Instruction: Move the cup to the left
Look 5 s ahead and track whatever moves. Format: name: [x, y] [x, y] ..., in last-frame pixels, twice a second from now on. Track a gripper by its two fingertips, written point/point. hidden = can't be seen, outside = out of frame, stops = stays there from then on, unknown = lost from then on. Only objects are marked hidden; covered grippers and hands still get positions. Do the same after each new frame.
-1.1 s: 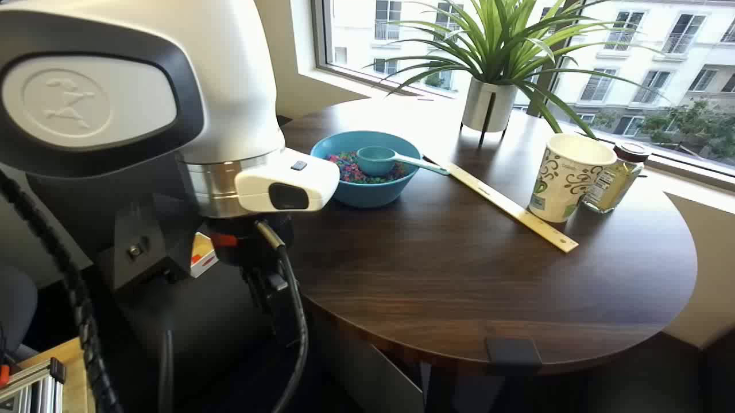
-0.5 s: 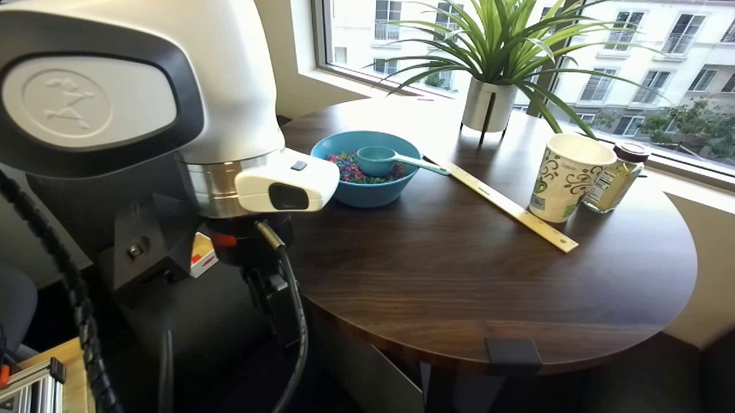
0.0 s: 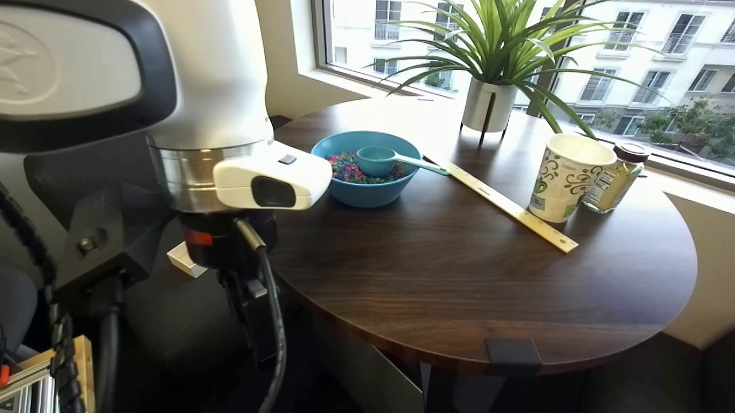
patterned white paper cup: [567, 178] [567, 178] [567, 178] [567, 178] [567, 178] [567, 178] [566, 178] [565, 178] [544, 147] [493, 69] [402, 31]
gripper: [270, 363]/[242, 313] [270, 265]/[248, 211] [390, 152]/[375, 112] [440, 144]/[427, 102] [500, 151]/[500, 109] [526, 165]/[541, 128] [543, 173]/[569, 139] [546, 183]/[558, 170] [577, 140]/[578, 139] [577, 34]/[577, 32] outside

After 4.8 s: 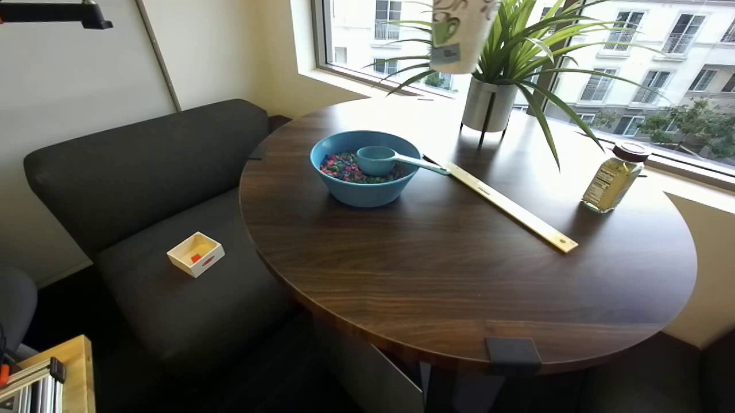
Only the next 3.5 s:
patterned white paper cup: [463, 22] [312, 45] [304, 43] [300, 68] [317, 100] [335, 114] stops
gripper: outside [313, 15]/[313, 14] [316, 13]/[316, 12] [302, 44]/[302, 43] [321, 88]/[321, 87] [339, 102]/[339, 101] [332, 87]/[326, 69] [265, 70]/[237, 38]

